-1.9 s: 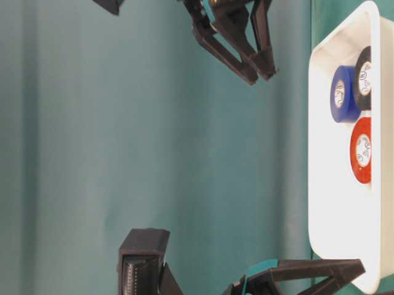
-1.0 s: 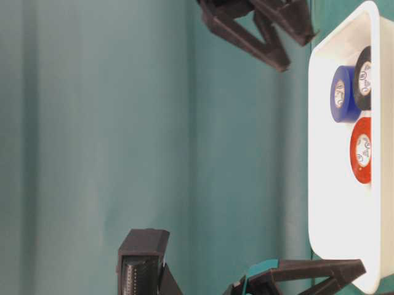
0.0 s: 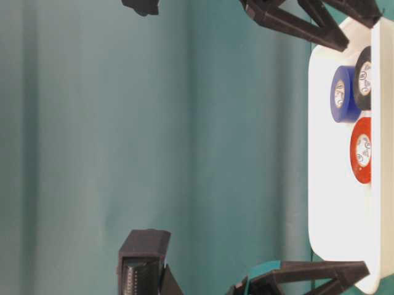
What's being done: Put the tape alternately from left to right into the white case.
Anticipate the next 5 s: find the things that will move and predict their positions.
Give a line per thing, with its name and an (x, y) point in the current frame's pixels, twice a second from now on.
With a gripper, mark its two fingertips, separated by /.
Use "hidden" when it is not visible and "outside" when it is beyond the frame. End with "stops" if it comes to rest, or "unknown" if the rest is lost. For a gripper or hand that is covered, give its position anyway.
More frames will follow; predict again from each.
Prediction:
white tape roll: hidden hidden hidden hidden hidden hidden hidden (385, 243) (356, 231) (326, 219) (304, 202)
left gripper: (368, 267)/(393, 294) (393, 288)/(393, 294) (393, 273)/(393, 294) (393, 269)/(393, 294) (393, 260)/(393, 286) (393, 259)/(393, 280) (393, 263)/(393, 274) (389, 261)/(389, 270) (362, 242)/(365, 248) (336, 223)/(341, 225) (317, 200)/(324, 199)

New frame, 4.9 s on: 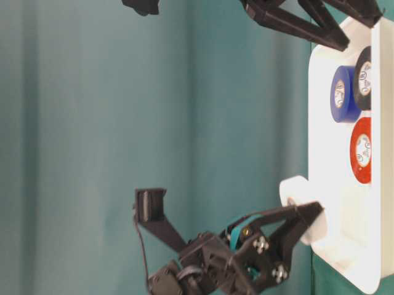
white tape roll: (303, 210) (308, 175) (311, 160) (313, 160) (333, 160) (343, 160) stops
left gripper: (315, 207)/(323, 207) (322, 171)/(329, 170) (327, 155)/(333, 155) (328, 155)/(335, 155) (318, 153)/(334, 152) (313, 153)/(333, 152) (303, 178)/(327, 180) (323, 222)/(353, 236) (346, 254)/(381, 278) (361, 269)/(393, 294) (364, 272)/(393, 294)
right gripper: (346, 47)/(376, 24) (346, 47)/(376, 24) (345, 48)/(376, 25) (345, 48)/(376, 25) (345, 48)/(376, 25) (345, 48)/(376, 25) (345, 48)/(376, 25) (345, 48)/(376, 25) (351, 51)/(382, 28) (360, 57)/(389, 34) (372, 64)/(393, 44)

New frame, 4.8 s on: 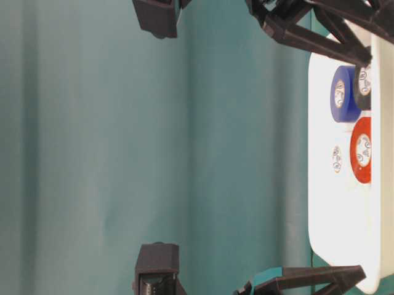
teal tape roll: hidden hidden hidden hidden hidden hidden hidden (353, 110) (323, 161) (315, 201) (331, 213)
right gripper: (369, 63)/(393, 42) (377, 66)/(393, 47) (386, 70)/(393, 52) (393, 73)/(393, 57) (393, 76)/(393, 67) (393, 80)/(393, 73) (378, 88)/(393, 81) (343, 107)/(383, 104) (314, 158)/(348, 161) (307, 198)/(336, 205) (322, 211)/(352, 218)

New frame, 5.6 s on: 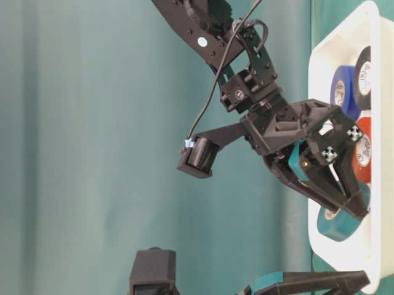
teal tape roll: (344, 211) (345, 212) (369, 228) (369, 224) stops
left gripper: (368, 277)/(393, 294) (368, 277)/(393, 294) (368, 277)/(393, 294) (368, 278)/(393, 294) (368, 278)/(393, 294) (368, 278)/(393, 294) (368, 278)/(393, 294) (373, 279)/(393, 294) (391, 282)/(393, 294) (393, 283)/(393, 294) (393, 256)/(393, 273)
right gripper: (336, 210)/(364, 217) (336, 211)/(366, 218) (339, 216)/(364, 218) (326, 209)/(352, 211) (319, 183)/(346, 179) (331, 140)/(362, 129) (357, 103)/(383, 88) (376, 84)/(393, 68) stops

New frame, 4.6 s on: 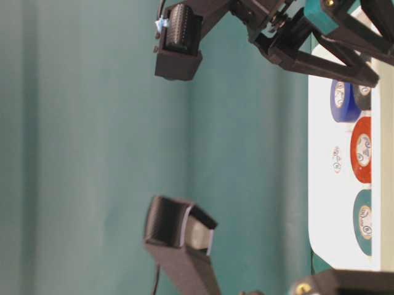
left gripper: (393, 283)/(393, 294) (393, 249)/(393, 267) outside outside outside outside outside outside outside (393, 272)/(393, 275) (374, 260)/(375, 263)
right gripper: (377, 83)/(393, 66) (377, 84)/(393, 67) (383, 85)/(393, 69) (384, 86)/(393, 70) (388, 82)/(393, 66) (393, 80)/(393, 62) stops

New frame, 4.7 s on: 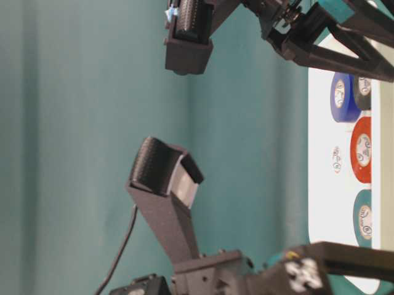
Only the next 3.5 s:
yellow tape roll: hidden hidden hidden (308, 225) (315, 222) (321, 219) (333, 216) (345, 213)
left gripper: (393, 269)/(393, 272) (360, 254)/(362, 257) (325, 240)/(329, 242) (300, 229)/(305, 229) (307, 226)/(313, 227) (315, 223)/(320, 224) (314, 217)/(322, 218) (309, 211)/(321, 212)

